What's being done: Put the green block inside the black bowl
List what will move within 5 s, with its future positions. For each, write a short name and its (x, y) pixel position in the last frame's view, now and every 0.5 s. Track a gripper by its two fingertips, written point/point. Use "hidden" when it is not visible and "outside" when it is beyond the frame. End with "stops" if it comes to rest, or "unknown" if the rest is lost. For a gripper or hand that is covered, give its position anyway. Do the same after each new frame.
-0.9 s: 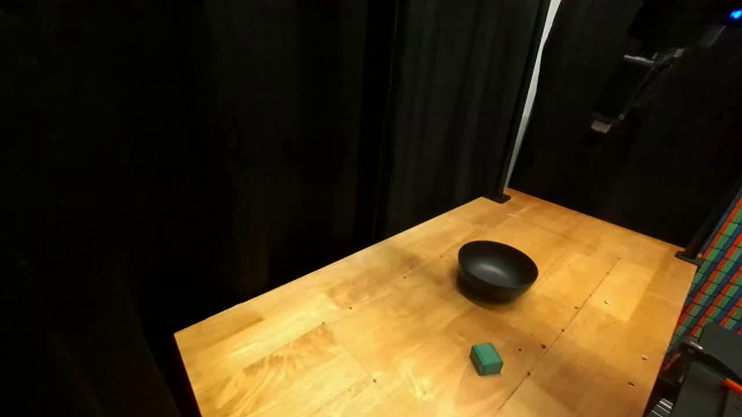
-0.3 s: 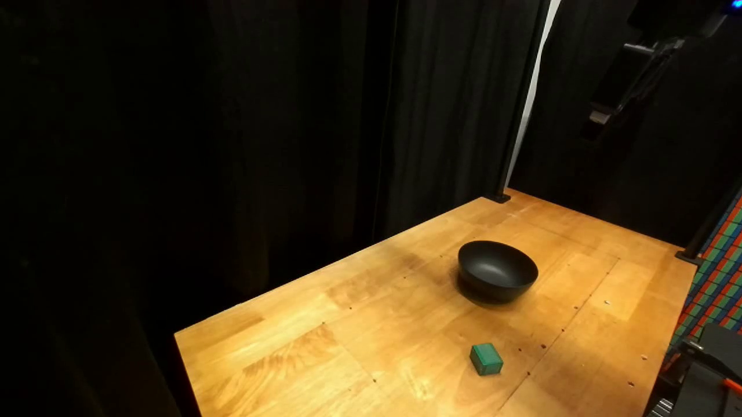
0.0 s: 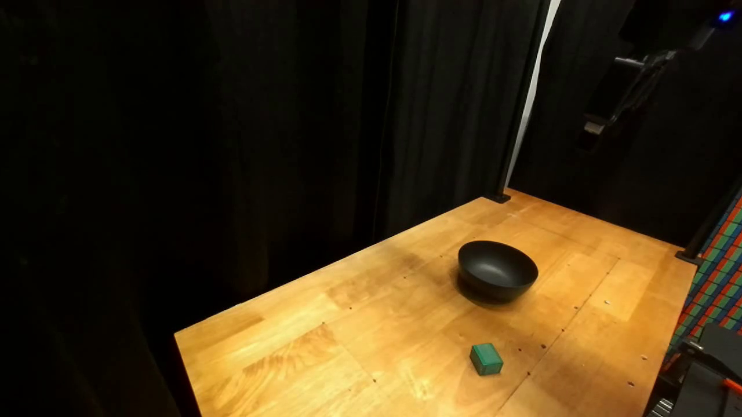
green block: (486, 359) (486, 359) (486, 359) (486, 359) (486, 359) (486, 359) (485, 359) (479, 365) (480, 365) (489, 332) (505, 241)
gripper: (608, 131)/(585, 148) (610, 135)/(587, 152) (610, 135)/(587, 152) (575, 198)/(553, 218) (515, 255)/(491, 274) (511, 310)/(484, 329) (505, 344)/(479, 365) (498, 351)/(471, 374) (493, 362)/(474, 379) (491, 350)/(481, 359) (510, 237)/(500, 244)

